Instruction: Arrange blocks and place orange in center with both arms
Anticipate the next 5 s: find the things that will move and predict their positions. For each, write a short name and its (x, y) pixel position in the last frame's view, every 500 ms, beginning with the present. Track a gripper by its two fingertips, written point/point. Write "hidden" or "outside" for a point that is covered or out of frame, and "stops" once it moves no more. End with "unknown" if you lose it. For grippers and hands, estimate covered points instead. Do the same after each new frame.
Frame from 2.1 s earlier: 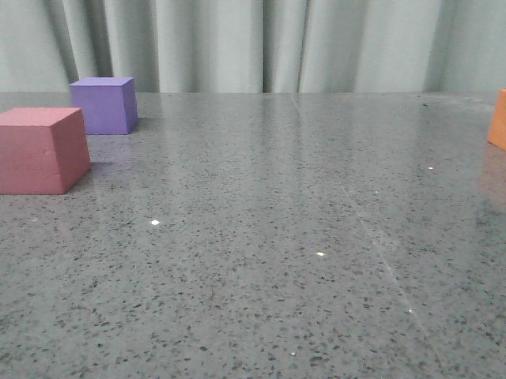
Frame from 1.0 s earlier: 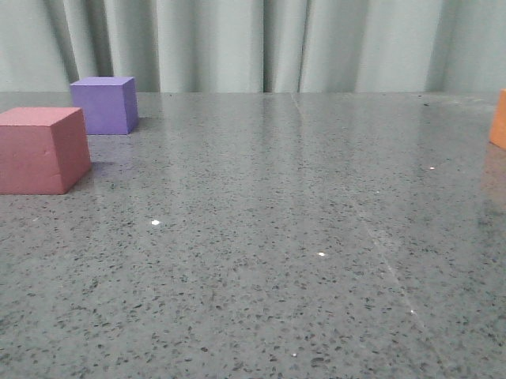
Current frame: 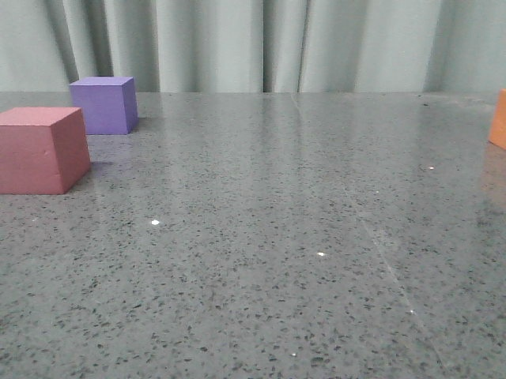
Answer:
orange foam block: (503, 120) (503, 120) (503, 120) (503, 120) (503, 120) (503, 120) (484, 61) (433, 33) (341, 71) (250, 110) (248, 120)
robot's right gripper: outside outside outside outside outside outside outside outside (286, 73)/(331, 77) (230, 99)/(273, 104) (224, 112)/(275, 116)

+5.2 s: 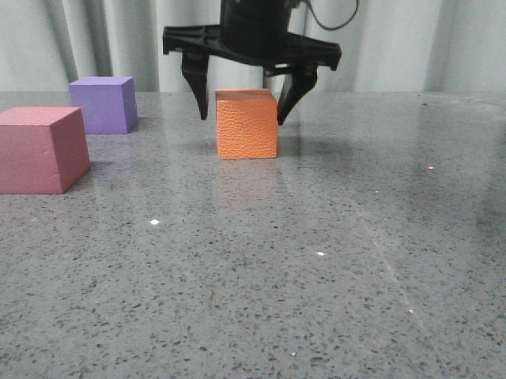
robot's right gripper: (219, 105)/(275, 110) outside outside outside outside outside outside outside stops

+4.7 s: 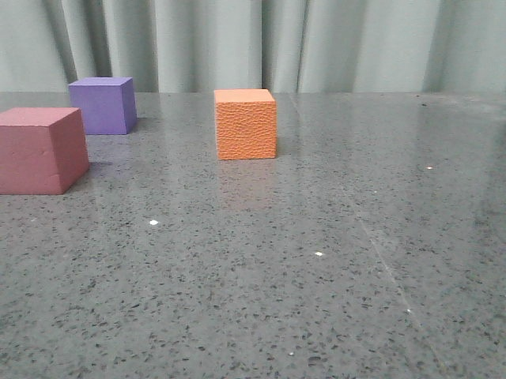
orange foam block: (247, 124) (247, 124) (247, 124) (247, 124) (247, 124) (247, 124) (247, 124) (247, 124) (247, 124) (235, 111) (196, 96)
robot's left gripper: outside outside outside outside outside outside (210, 47)/(273, 43) (220, 51)/(282, 47) (223, 119)/(282, 118) (227, 130)/(264, 129) (157, 22)/(197, 28)

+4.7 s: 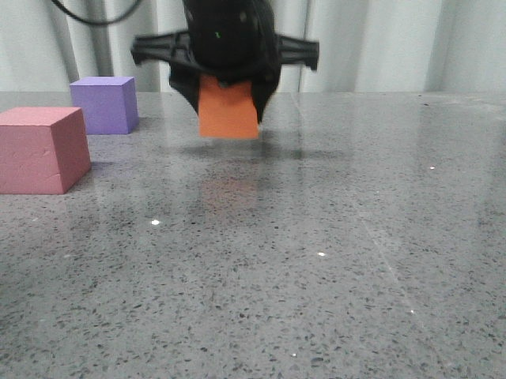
orange foam block: (229, 103) (175, 90) (121, 77) (67, 64) (79, 106) (82, 120) stops
robot's left gripper: (215, 107)/(252, 108) outside/(160, 1) (40, 45)/(82, 49) (58, 65)/(97, 66) (72, 112)/(109, 114) (76, 122)/(112, 125) (68, 122)/(119, 126) (40, 63)/(108, 66) outside outside outside

